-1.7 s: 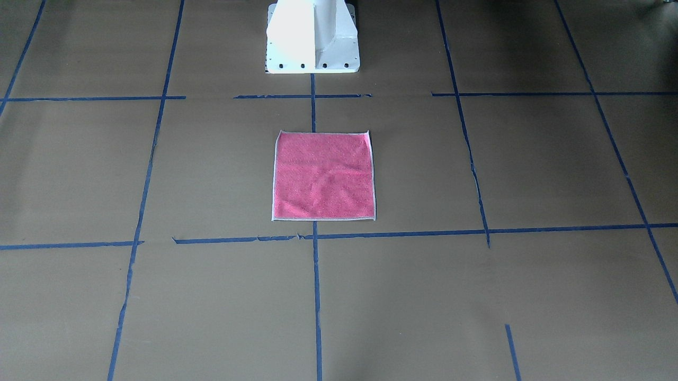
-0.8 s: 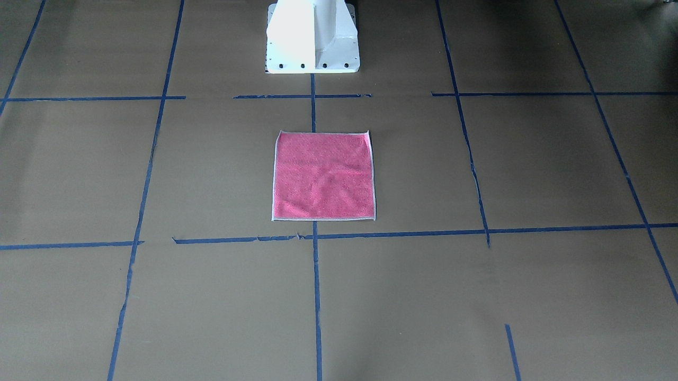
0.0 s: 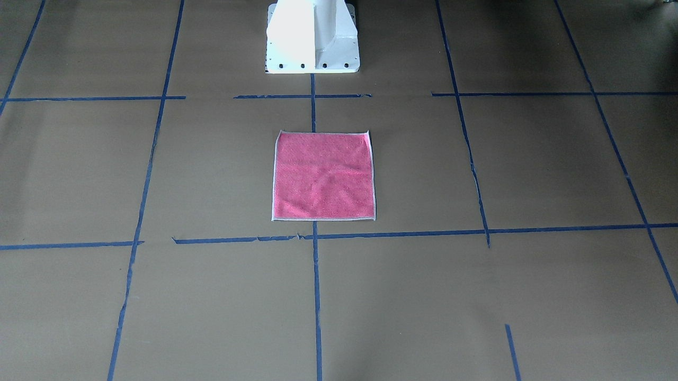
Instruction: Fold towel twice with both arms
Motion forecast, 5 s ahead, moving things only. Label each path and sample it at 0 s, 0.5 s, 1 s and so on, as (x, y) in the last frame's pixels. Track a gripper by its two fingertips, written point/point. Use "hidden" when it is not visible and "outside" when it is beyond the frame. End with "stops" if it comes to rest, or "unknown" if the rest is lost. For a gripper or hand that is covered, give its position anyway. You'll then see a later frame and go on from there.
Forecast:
robot's left gripper: outside (600, 139)/(563, 143) (466, 133)/(430, 140) (392, 125)/(360, 134) (379, 134)/(352, 143) (375, 140)/(359, 145) (366, 142)/(366, 142) stops
robot's right gripper: outside outside outside (19, 178)/outside (58, 180)/(20, 179) (87, 180)/(48, 178) (116, 179)/(77, 178) (181, 174)/(144, 169) (261, 144)/(228, 138) (287, 129)/(256, 121) (294, 137)/(266, 128)

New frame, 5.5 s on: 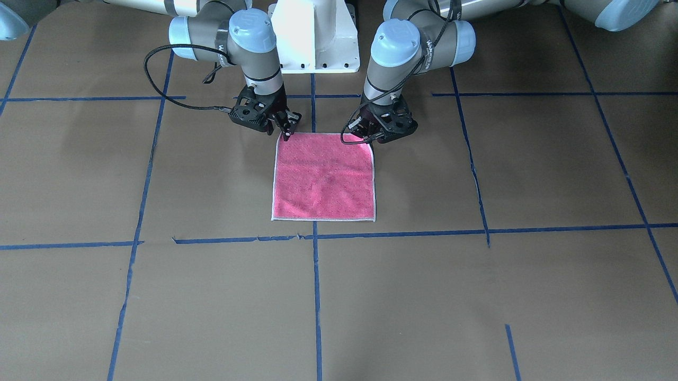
pink and grey towel: (324, 177) (324, 179) (324, 182) (324, 186) (323, 194) (323, 198) (322, 203) (320, 206) stops
robot's left gripper: (366, 143)/(365, 143) (366, 143)/(366, 143) (370, 149)/(370, 150) (368, 159)/(368, 159) (368, 178)/(367, 178) (367, 191)/(367, 191) (374, 207)/(372, 207) (384, 223)/(367, 231) (390, 211)/(359, 226) (371, 185)/(344, 202) (359, 179)/(340, 192)
robot's right gripper: (288, 139)/(271, 133) (281, 136)/(280, 135) (278, 141)/(278, 141) (272, 158)/(272, 158) (272, 184)/(272, 184) (277, 201)/(277, 201) (271, 219)/(270, 219) (277, 246)/(261, 237) (264, 265)/(230, 247) (236, 267)/(197, 250) (200, 258)/(157, 245)

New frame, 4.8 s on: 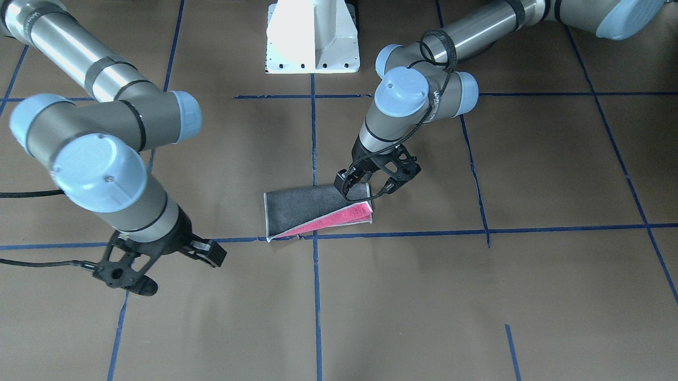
pink and grey towel: (317, 208) (317, 208) (317, 208) (316, 210) (316, 211) (313, 213) (305, 216) (296, 219) (290, 220) (285, 220) (284, 219)
robot's left gripper: (361, 180)/(340, 194) (361, 180)/(344, 192) (371, 186)/(356, 197) (368, 186)/(355, 195) (364, 187)/(356, 193) (359, 187)/(358, 188) (328, 185)/(328, 185) (282, 203)/(282, 203) (261, 215)/(261, 215) (254, 209)/(240, 216) (277, 204)/(240, 221)
robot's right gripper: (209, 261)/(167, 246) (196, 256)/(152, 243) (193, 254)/(150, 241) (192, 254)/(148, 241) (191, 254)/(148, 241) (186, 251)/(143, 238) (156, 233)/(113, 223) (102, 209)/(57, 203) (88, 208)/(42, 202) (86, 208)/(41, 202) (78, 204)/(31, 200)

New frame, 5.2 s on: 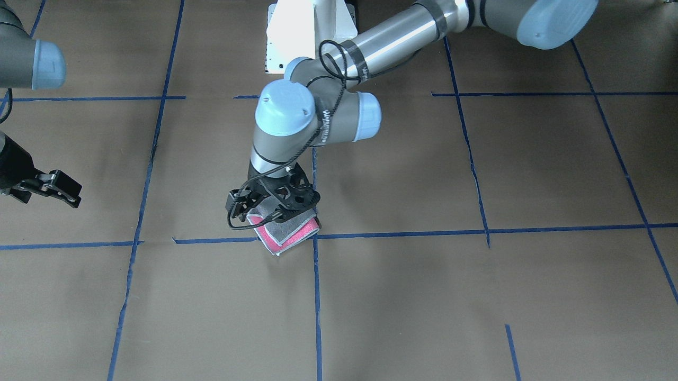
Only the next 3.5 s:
robot's left gripper: (299, 203)/(263, 221) (401, 180)/(365, 191) (554, 158)/(514, 161) outside/(660, 156) outside outside stops
robot's right gripper: (67, 201)/(19, 199) (11, 192)/outside outside outside outside stops

